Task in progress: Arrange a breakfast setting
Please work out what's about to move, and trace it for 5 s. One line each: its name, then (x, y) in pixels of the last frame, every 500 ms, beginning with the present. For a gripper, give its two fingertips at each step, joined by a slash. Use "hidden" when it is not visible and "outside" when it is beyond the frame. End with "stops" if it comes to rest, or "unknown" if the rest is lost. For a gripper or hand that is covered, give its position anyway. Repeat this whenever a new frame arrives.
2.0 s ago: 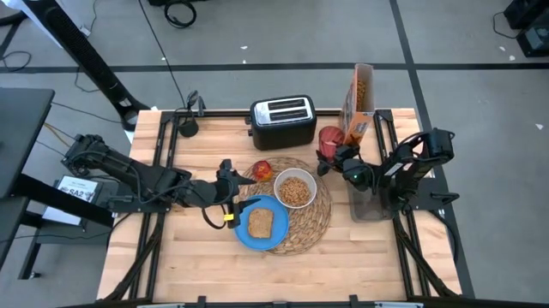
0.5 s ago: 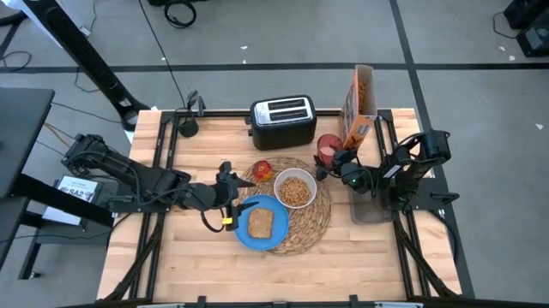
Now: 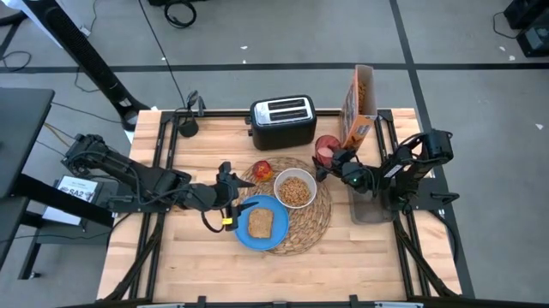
robot's left gripper: (256, 186)/(258, 202) (255, 187)/(258, 203) (255, 187)/(258, 203) (255, 187)/(258, 203) (255, 189)/(257, 205) (253, 189)/(255, 205) (253, 189)/(255, 205) (253, 191)/(255, 207) (256, 193)/(258, 206) (259, 166)/(259, 170) (235, 148)/(235, 149)
robot's right gripper: (312, 155)/(327, 145) (311, 158)/(326, 147) (312, 160)/(326, 149) (315, 164)/(328, 152) (314, 165)/(326, 154) (315, 171)/(326, 158) (319, 172)/(330, 159) (324, 174)/(335, 159) (338, 179)/(343, 165) (344, 157)/(342, 147) (354, 153)/(354, 152)

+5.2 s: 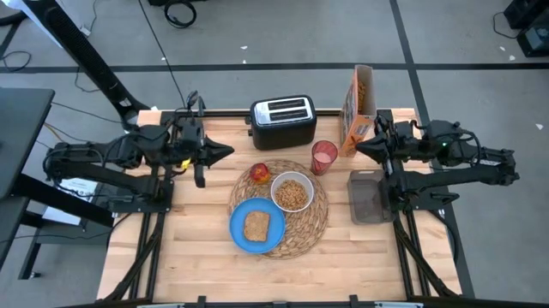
robot's left gripper: (235, 149)/(235, 150) (226, 160)/(226, 161) (217, 166)/(217, 167) (209, 153)/(209, 154) (204, 118)/(204, 118) (204, 102)/(206, 103) (194, 100)/(207, 105) (182, 97)/(195, 100) (178, 96)/(188, 98) (183, 95)/(191, 97) (194, 104)/(201, 106)
robot's right gripper: (353, 147)/(353, 146) (358, 156)/(358, 155) (355, 164)/(355, 163) (358, 149)/(358, 148) (361, 130)/(361, 129) (348, 124)/(348, 122) (335, 130)/(339, 124) (334, 129)/(337, 123) (334, 130)/(337, 124) (334, 131)/(336, 125) (331, 137)/(333, 130)

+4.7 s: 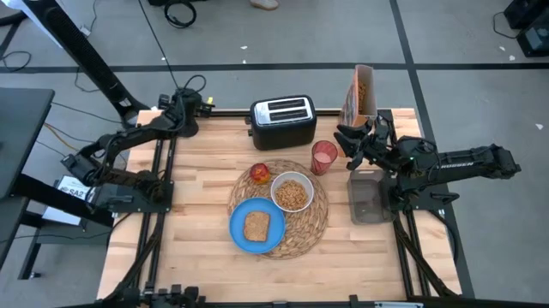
robot's left gripper: (183, 95)/(191, 97) (192, 104)/(199, 107) (189, 106)/(200, 110) (186, 103)/(198, 104) (186, 105)/(198, 105) (191, 113)/(202, 114) (194, 120)/(204, 122) (188, 111)/(199, 111) (185, 107)/(196, 106) (189, 104)/(201, 104) (191, 108)/(199, 108)

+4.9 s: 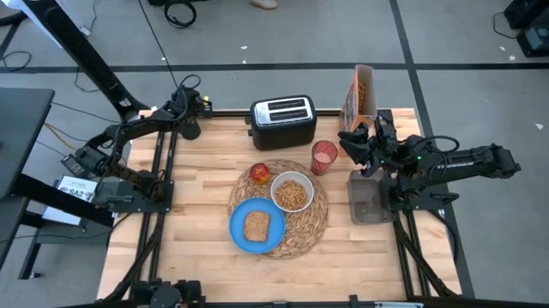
dark metal spoon: hidden hidden (199, 112) (201, 108) (206, 104) (218, 117) (264, 168) (281, 177) (288, 173) stops
black mesh utensil holder: (190, 127) (192, 127) (200, 128) (205, 130) stops
robot's left gripper: (189, 108)/(199, 108) (194, 106)/(198, 106) (197, 104)/(197, 104) (199, 104)/(199, 104) (200, 92)/(200, 92) (210, 94)/(210, 94) (264, 154)/(264, 154) (286, 171)/(286, 171) (287, 162)/(287, 162) stops
robot's right gripper: (339, 139)/(337, 132) (339, 139)/(337, 132) (339, 139)/(337, 132) (338, 139)/(337, 131) (328, 139)/(329, 129) (305, 149)/(307, 138) (295, 171)/(299, 159) (290, 169)/(294, 156) (290, 165)/(293, 154) (284, 163)/(287, 152) (281, 157)/(282, 151)

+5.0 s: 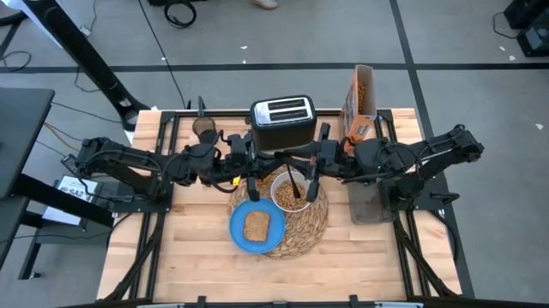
dark metal spoon: (289, 172) (292, 174) (325, 182) (329, 221) (325, 216) (321, 214) stops
robot's left gripper: (286, 158)/(287, 159) (286, 158)/(287, 162) (244, 145)/(245, 162) (214, 150)/(211, 166) (214, 151)/(211, 167) (214, 151)/(211, 168) (215, 152)/(212, 168) (215, 152)/(212, 169) (215, 153)/(212, 169) (222, 152)/(220, 167) (247, 148)/(247, 148)
robot's right gripper: (281, 157)/(282, 151) (283, 149)/(283, 148) (316, 143)/(316, 143) (327, 196)/(327, 196) (324, 193)/(325, 193) (320, 193)/(320, 193) (320, 193)/(321, 193) (319, 193)/(322, 193) (322, 191)/(326, 190) (331, 179)/(333, 176) (343, 171)/(343, 171)

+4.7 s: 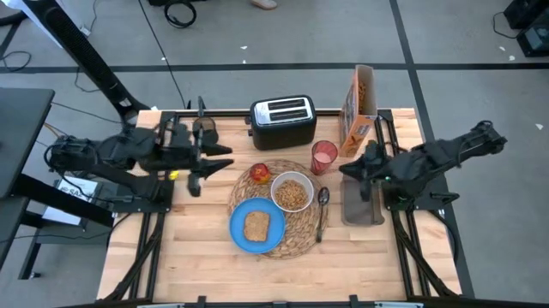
robot's left gripper: (233, 151)/(233, 161) (250, 143)/(250, 144) (248, 152)/(248, 152) (229, 156)/(230, 157) (228, 165)/(228, 167) (217, 168)/(217, 170) (212, 174)/(212, 175) (213, 178)/(213, 180) (213, 184)/(213, 185) stops
robot's right gripper: (337, 170)/(337, 169) (345, 173)/(345, 172) (346, 172)/(346, 172) (365, 151)/(365, 150) (353, 167)/(353, 164) (351, 174)/(351, 172) (342, 179)/(342, 177) (347, 171)/(346, 168) (344, 172)/(343, 170) stops

